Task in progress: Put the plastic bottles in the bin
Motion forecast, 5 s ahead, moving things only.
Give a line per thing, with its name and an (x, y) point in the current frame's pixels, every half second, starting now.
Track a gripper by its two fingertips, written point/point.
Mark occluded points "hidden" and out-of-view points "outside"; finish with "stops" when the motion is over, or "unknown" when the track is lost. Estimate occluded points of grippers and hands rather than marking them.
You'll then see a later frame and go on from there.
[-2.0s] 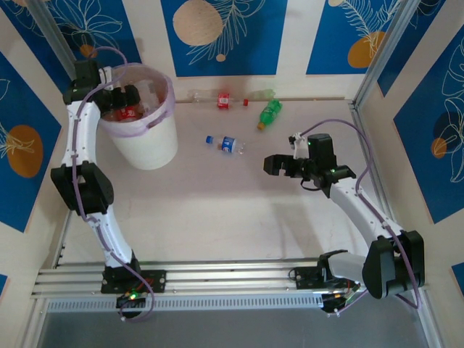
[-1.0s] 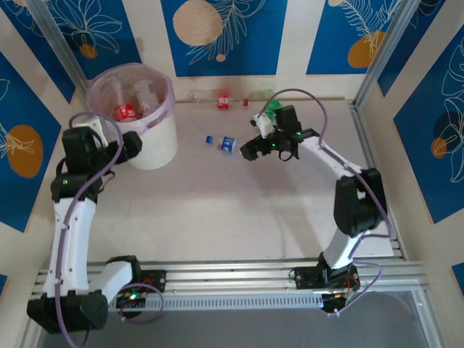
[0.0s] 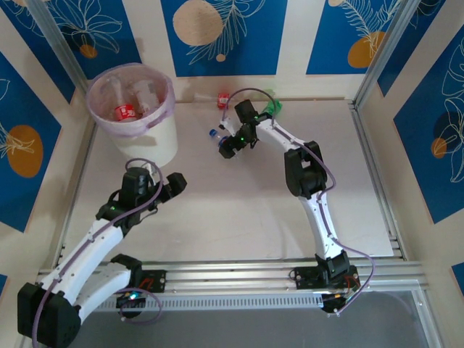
blue-label plastic bottle: (225, 144) (226, 145) (229, 150) (229, 155) (224, 161) (219, 166) (216, 168) (219, 155) (162, 78) (121, 75) (112, 91)
robot's left gripper: (164, 192)/(183, 181) (168, 190)/(184, 177) (182, 185)/(190, 168) (197, 179)/(206, 163) (216, 171)/(223, 158) (218, 170)/(222, 162) (218, 170)/(222, 163) (217, 164)/(224, 159) (169, 68)/(179, 64) (94, 71)/(105, 65) (100, 94)/(111, 90)
robot's right gripper: (224, 153)/(237, 140) (226, 160)/(237, 148) (232, 165)/(242, 156) (225, 178)/(235, 170) (220, 188)/(229, 180) (215, 185)/(223, 179) (216, 192)/(230, 181) (247, 178)/(266, 170) (256, 178)/(276, 174) (259, 178)/(279, 175) (265, 183)/(285, 180)

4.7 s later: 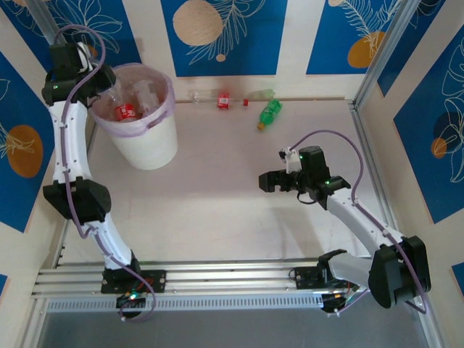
blue-label plastic bottle: (107, 83) (115, 96) (123, 109) (127, 116) (127, 117) (127, 117) (127, 117) hidden hidden hidden hidden
large Coca-Cola bottle: (122, 103) (133, 100) (145, 96) (141, 96) (138, 100) (134, 103) (132, 104) stops
clear white-label bottle: (147, 97) (155, 95) (162, 92) (157, 93) (156, 94) (152, 98) (150, 97) stops
robot's left gripper: (98, 81)/(109, 75) (101, 97)/(113, 94) (108, 106)/(131, 100) (101, 90)/(127, 81) (142, 81)/(162, 76) (132, 93)/(151, 91) (127, 91)/(151, 87) (141, 102)/(168, 100) (177, 187)/(198, 179) (186, 189)/(204, 179) (187, 189)/(205, 179)
robot's right gripper: (261, 180)/(281, 176) (267, 183)/(286, 180) (268, 183)/(287, 181) (267, 183)/(287, 181) (264, 181)/(283, 178) (264, 182)/(283, 179) (265, 178)/(284, 176) (268, 137)/(287, 141) (262, 113)/(281, 123) (257, 120)/(276, 129) (265, 124)/(276, 130)

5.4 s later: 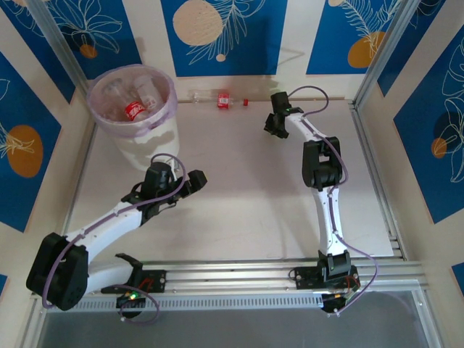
green plastic bottle: (278, 116) (279, 123) (251, 140) (226, 124) (203, 100) (179, 75) (147, 84) (119, 101) (119, 109) (119, 110) (120, 113)
robot's left gripper: (187, 189)/(205, 179) (196, 182)/(211, 170) (218, 162)/(227, 149) (232, 159)/(240, 148) (236, 156)/(241, 149) (204, 90)/(211, 85) (110, 71)/(120, 63) (112, 103)/(124, 97) (103, 103)/(128, 93) (104, 96)/(118, 92) (115, 104)/(127, 101)
robot's right gripper: (271, 129)/(278, 132) (274, 140)/(280, 142) (253, 164)/(257, 163) (239, 175)/(242, 173) (238, 177)/(250, 171) (266, 162)/(282, 161) (267, 165)/(283, 166) (269, 167)/(286, 169) (269, 168)/(286, 170) (269, 168)/(286, 170) (266, 170)/(282, 171)

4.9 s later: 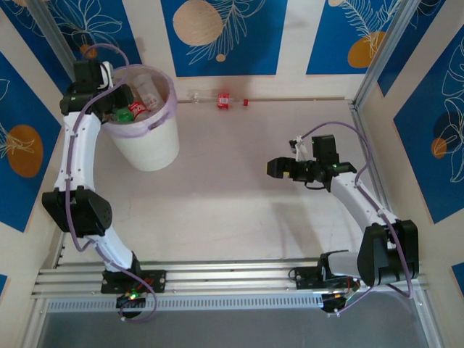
robot's left gripper: (115, 100)/(128, 96) (111, 104)/(127, 99) (131, 118)/(156, 111) (143, 152)/(165, 143) (143, 156)/(165, 147) (141, 156)/(164, 146) (142, 154)/(164, 143) (141, 154)/(163, 143) stops
robot's right gripper: (267, 169)/(283, 171) (263, 162)/(280, 163) (257, 126)/(271, 132) (249, 111)/(257, 120) (245, 103)/(251, 113) (245, 98)/(249, 108) (245, 98)/(247, 106) (246, 101)/(247, 106) (245, 96)/(246, 106) (244, 97)/(246, 107) (241, 99)/(242, 109)

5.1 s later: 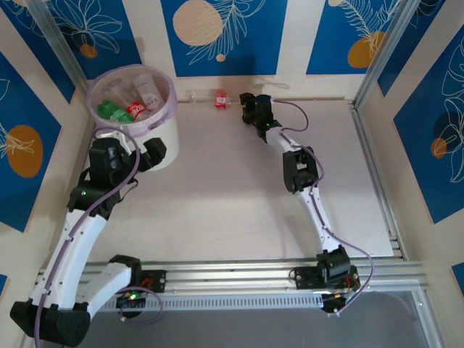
green plastic bottle: (117, 113) (117, 113) (117, 113) (117, 113) (117, 113) (116, 113) (110, 112) (104, 111) (101, 111) stops
clear bottle with red cap: (217, 101) (217, 101) (214, 103) (214, 104) (214, 104) hidden hidden hidden (222, 107) (242, 116) (259, 123)
white bin with purple liner: (136, 117) (136, 117) (136, 117) (136, 117) (136, 117) (135, 117) (130, 117) (125, 116) stops
large Coca-Cola bottle: (130, 102) (130, 102) (130, 102) (130, 102) (130, 102) (129, 102) (124, 102) (118, 102) (115, 102) stops
clear white-label bottle: (149, 93) (149, 93) (149, 93) (149, 93) (149, 93) (148, 93) (143, 92) (138, 92) stops
robot's left gripper: (138, 155)/(160, 144) (137, 156)/(160, 144) (138, 155)/(160, 144) (138, 155)/(160, 144) (166, 130)/(196, 133) (218, 114)/(241, 126) (209, 108)/(231, 114) (196, 98)/(216, 98) (188, 103)/(205, 99) (217, 129)/(234, 128) (213, 134)/(233, 135)
robot's right gripper: (239, 99)/(241, 109) (234, 99)/(235, 108) (234, 104)/(234, 109) (232, 102)/(233, 109) (234, 108)/(237, 117) (260, 116)/(265, 123) (265, 138)/(272, 144) (266, 147)/(274, 152) (263, 150)/(272, 155) (264, 150)/(273, 154) (265, 131)/(280, 140)

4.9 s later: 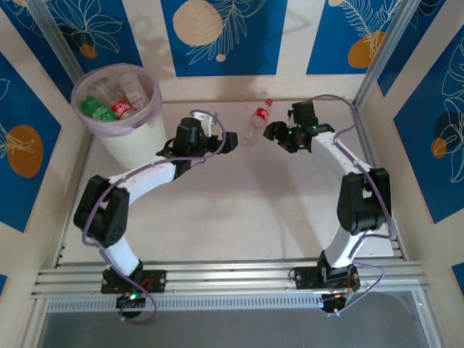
clear bottle with red cap: (257, 123) (267, 124) (273, 128) (276, 133) (279, 137) (264, 142) (245, 146) (229, 150) (222, 152) (213, 137) (153, 71)
robot's left gripper: (217, 135)/(236, 137) (188, 134)/(213, 135) (171, 147)/(197, 148) (167, 153)/(193, 152) (168, 154)/(194, 153) (182, 158)/(205, 155) (196, 150)/(213, 144) (209, 150)/(223, 142) (215, 148)/(224, 142) (208, 139)/(217, 135) (152, 60)/(166, 57)
robot's right gripper: (267, 136)/(279, 143) (255, 115)/(274, 125) (258, 118)/(272, 125) (264, 121)/(277, 128) (272, 144)/(286, 150) (265, 150)/(274, 153) (232, 164)/(238, 161) (223, 165)/(227, 162) (217, 167)/(221, 164) (222, 161)/(230, 155) (249, 150)/(261, 145)

